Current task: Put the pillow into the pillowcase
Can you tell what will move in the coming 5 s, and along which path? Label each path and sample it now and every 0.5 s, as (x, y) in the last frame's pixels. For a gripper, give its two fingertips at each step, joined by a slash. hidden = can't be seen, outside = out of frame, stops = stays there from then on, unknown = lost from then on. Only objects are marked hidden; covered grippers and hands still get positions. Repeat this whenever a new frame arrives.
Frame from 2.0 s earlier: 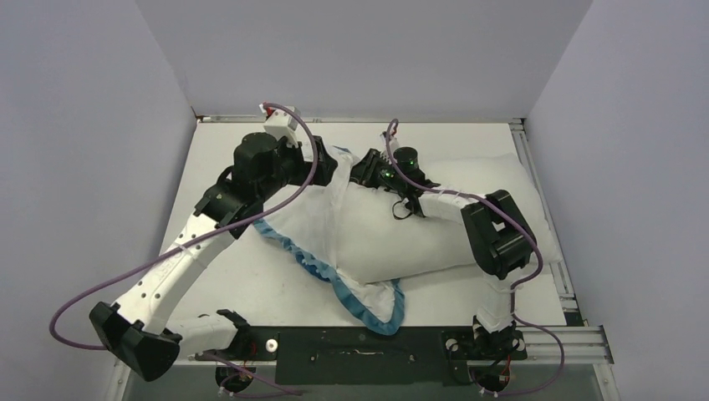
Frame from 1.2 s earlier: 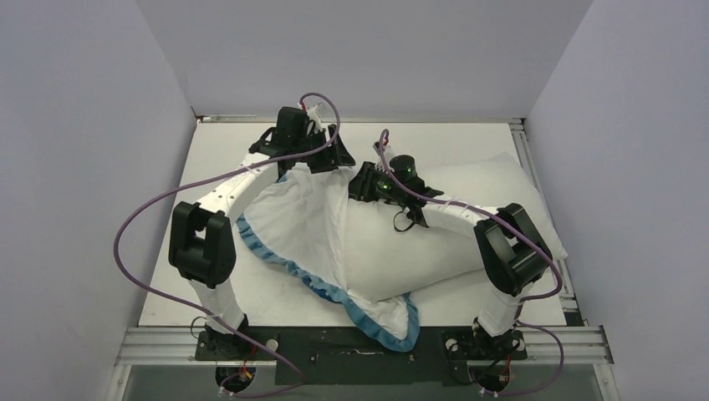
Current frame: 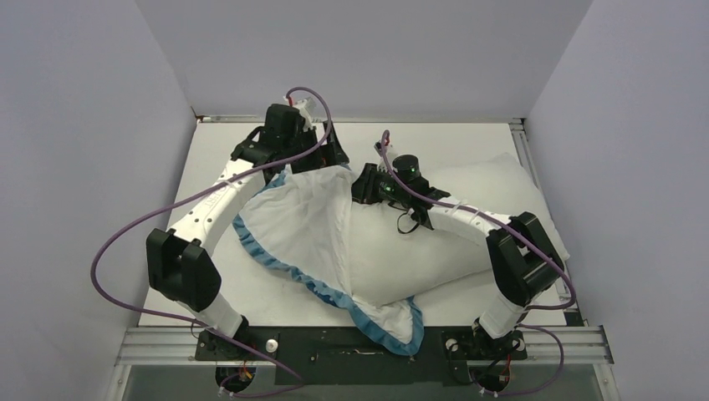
white pillowcase with blue trim: (312, 246) (312, 244) (311, 243) (311, 242) (310, 240) (310, 239) (309, 237) (309, 236) stops
robot's left gripper: (319, 167)/(348, 160) (345, 186)/(348, 185) (348, 171)/(350, 170) (349, 151)/(351, 151) (361, 159)/(365, 159) (304, 191)/(335, 193) (309, 265)/(336, 260) (338, 280)/(347, 277) (330, 266)/(332, 266) (317, 252)/(336, 249) (326, 263)/(350, 254)
robot's right gripper: (343, 194)/(346, 195) (346, 197)/(348, 197) (347, 188)/(348, 188) (344, 191)/(345, 191) (341, 181)/(341, 181) (336, 170)/(341, 174) (369, 175)/(397, 174) (364, 232)/(394, 218) (344, 208)/(347, 207) (349, 186)/(360, 187) (394, 185)/(424, 186)

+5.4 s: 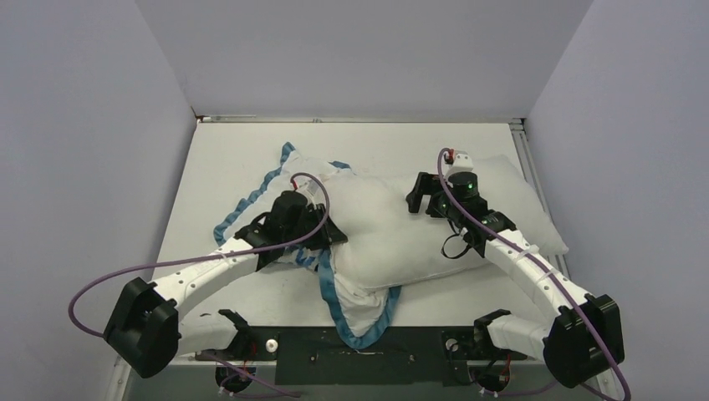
robot's left gripper: (341, 238)/(345, 237) (324, 184)/(333, 182) (279, 178)/(307, 164) (289, 251)/(301, 242) (295, 224)/(297, 223) (272, 230)/(295, 213) (271, 252)/(290, 233) (276, 254)/(282, 248) (291, 265)/(292, 263) (308, 235)/(323, 224) (273, 204)/(294, 186)
robot's right gripper: (409, 199)/(438, 201) (394, 197)/(420, 198) (385, 181)/(413, 186) (352, 210)/(382, 203) (354, 200)/(356, 201) (368, 180)/(379, 188) (364, 180)/(394, 182) (320, 224)/(348, 207) (338, 186)/(340, 186) (341, 186)/(343, 186) (361, 222)/(384, 209)

